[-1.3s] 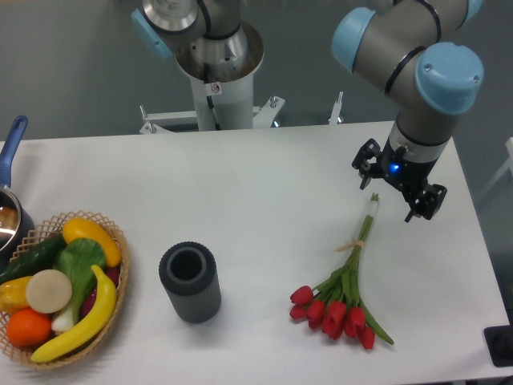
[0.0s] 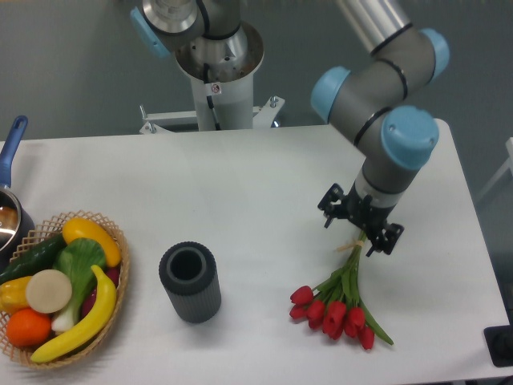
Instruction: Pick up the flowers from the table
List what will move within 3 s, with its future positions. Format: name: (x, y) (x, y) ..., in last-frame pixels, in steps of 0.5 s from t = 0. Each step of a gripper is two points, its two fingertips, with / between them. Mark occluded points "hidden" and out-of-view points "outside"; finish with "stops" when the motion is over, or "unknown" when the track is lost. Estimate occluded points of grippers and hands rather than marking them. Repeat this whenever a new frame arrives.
bunch of red tulips: (342, 295) (342, 295) (342, 295) (346, 292) (350, 288) (359, 278) (370, 265)
robot gripper: (326, 226)/(369, 255) (327, 249)/(370, 274) (326, 265)/(370, 289) (336, 270)/(368, 287) (348, 271)/(366, 280) (362, 264)/(372, 269) (375, 250)/(387, 255)

